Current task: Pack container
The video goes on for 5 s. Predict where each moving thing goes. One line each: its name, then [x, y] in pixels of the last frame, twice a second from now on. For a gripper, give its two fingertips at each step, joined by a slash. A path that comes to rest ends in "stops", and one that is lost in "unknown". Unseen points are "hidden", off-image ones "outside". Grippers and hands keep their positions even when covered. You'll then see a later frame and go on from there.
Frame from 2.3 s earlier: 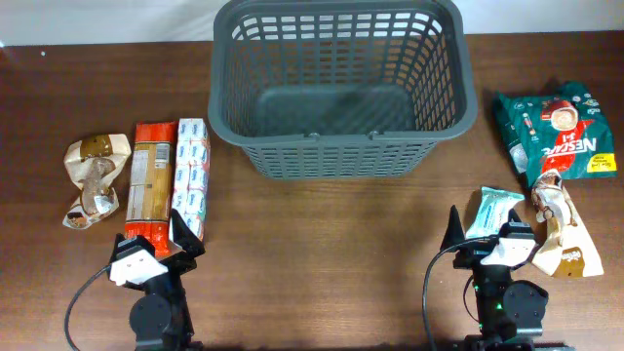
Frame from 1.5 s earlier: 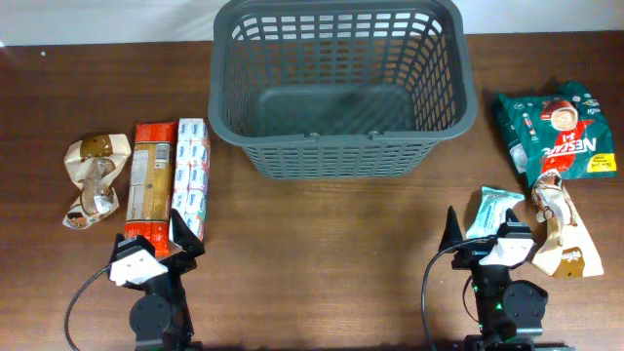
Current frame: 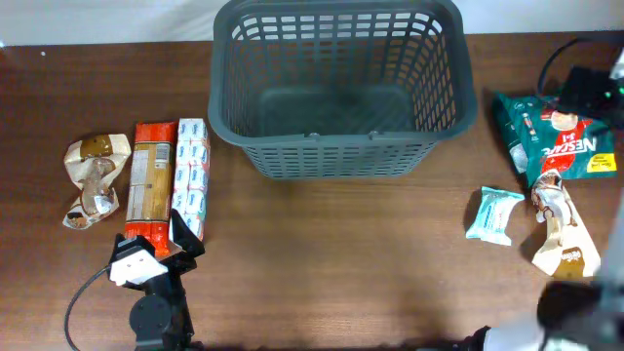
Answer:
green Nescafe bag: [556, 135] [555, 135] [554, 135] [556, 127] [569, 88] [496, 45] [358, 77] [353, 110] stops
robot's right gripper: [569, 96]/outside [508, 118]/[558, 116] [506, 132]/[545, 130] [528, 134]/[530, 134] [580, 48]/[581, 49] outside [343, 60]/[343, 59] [342, 85]/[371, 64] [600, 27]/outside [548, 184]/[588, 191] [547, 217]/[592, 220]

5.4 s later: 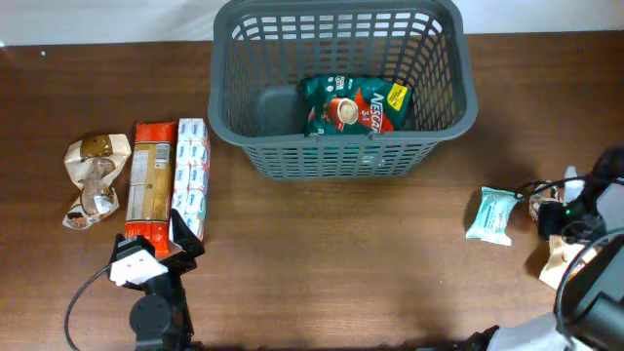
beige and brown pouch: [568, 239] [572, 197] [545, 61] [343, 49] [324, 90] [308, 122] stops
small light teal packet: [494, 215] [494, 215] [494, 215] [494, 215] [494, 215] [494, 215] [494, 215] [494, 215] [497, 218] [516, 143] [522, 45]
robot's right gripper: [544, 234]/[583, 240] [562, 225]/[563, 225] [569, 16]/[570, 16] [328, 64]/[328, 64] [301, 111]/[308, 101] [393, 27]/[431, 3] [534, 135]/[568, 146] [493, 193]/[520, 206] [485, 211]/[512, 224] [509, 183]/[511, 184] [472, 30]/[475, 29]

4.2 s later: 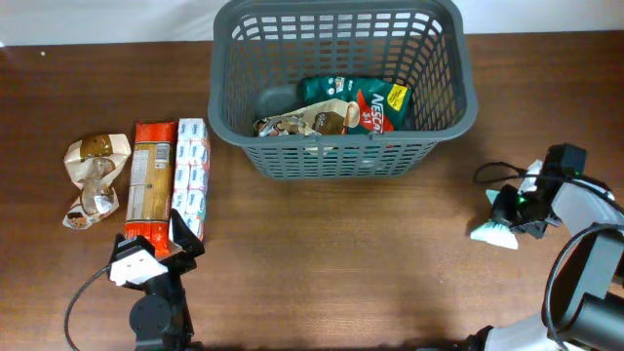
small light teal packet: [499, 220] [527, 92] [490, 54] [411, 76] [347, 94] stops
Kleenex tissue multipack: [190, 182] [190, 182] [190, 182] [190, 182] [190, 182] [190, 182] [190, 182] [190, 182] [190, 182] [191, 182] [172, 127]
robot's left gripper: [125, 234]/[173, 212] [125, 234]/[173, 212] [125, 234]/[173, 212] [125, 234]/[173, 212] [125, 234]/[173, 212] [125, 234]/[173, 212] [122, 231]/[174, 211] [91, 166]/[153, 147] [153, 165]/[197, 159] [183, 191]/[213, 189] [187, 173]/[194, 173]
robot's right gripper: [495, 218]/[497, 219] [563, 87]/[565, 88] [400, 46]/[402, 44] [345, 96]/[352, 87] [357, 78]/[389, 52] [549, 23]/[616, 25] [552, 45]/[607, 58] stops

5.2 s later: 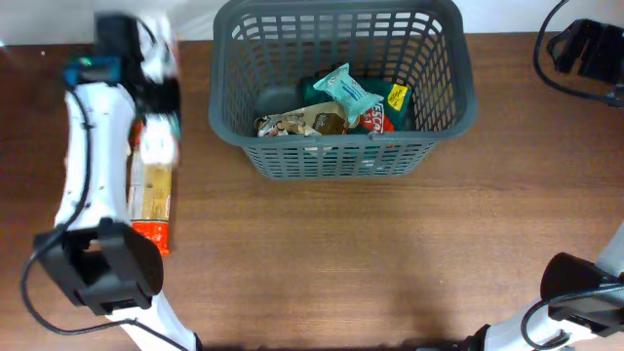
Kleenex tissue multipack: [159, 90] [225, 26] [346, 50] [335, 92] [324, 94] stops
orange spaghetti packet: [150, 188] [150, 188] [150, 188] [150, 188] hidden [150, 188] [149, 186] [148, 180] [132, 123] [194, 23] [318, 50]
robot's left gripper: [161, 100]/[169, 100] outside/[242, 4] [321, 59]/[327, 79] [305, 56]/[316, 84] [127, 41]/[173, 80] [109, 183]/[140, 185] [138, 202]/[169, 198] [148, 194]/[149, 193] [142, 160]/[143, 160] outside [319, 61]/[319, 61]

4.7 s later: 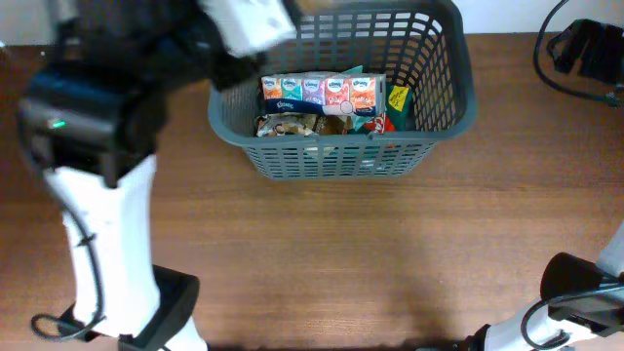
orange spaghetti packet: [283, 5] [341, 80] [326, 102] [320, 111] stops
beige and brown pouch: hidden [96, 180] [96, 180] [96, 180] [96, 180] [98, 180] [102, 179] [106, 179] [60, 109] [170, 20] [309, 47]
robot's left gripper: [273, 14]/[273, 14] [317, 83]/[317, 83] [296, 34]/[315, 83] [50, 9]/[121, 40] [64, 172]/[113, 172] [92, 202]/[131, 197] [89, 200]/[126, 192] [106, 203]/[113, 202] [64, 147]/[65, 147] outside/[161, 0] [304, 53]/[305, 55]

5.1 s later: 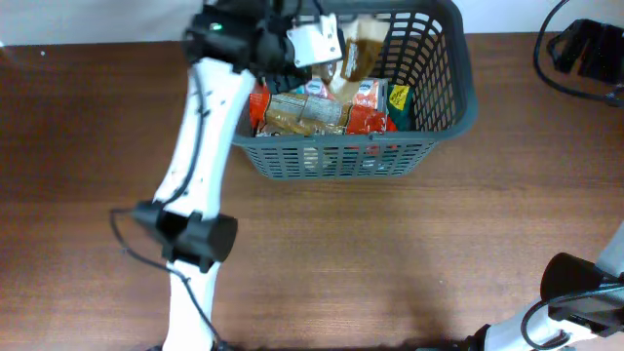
beige and brown pouch: [336, 59] [315, 76] [294, 94] stops
robot's left gripper: [305, 66]/[306, 67] [295, 59]/[315, 101] outside/[257, 7] [7, 6]/[94, 18] outside/[60, 24] outside/[60, 24] outside/[60, 25] outside/[60, 25] outside/[60, 25] outside/[60, 25] outside/[79, 34]
robot's right gripper: [550, 45]/[605, 59] [550, 45]/[605, 59] [550, 45]/[605, 59] [550, 45]/[605, 59] [549, 45]/[603, 59] [437, 51]/[498, 33] [519, 133]/[612, 119] [473, 195]/[535, 197] [462, 201]/[518, 204] [456, 207]/[510, 209] [456, 207]/[510, 209]

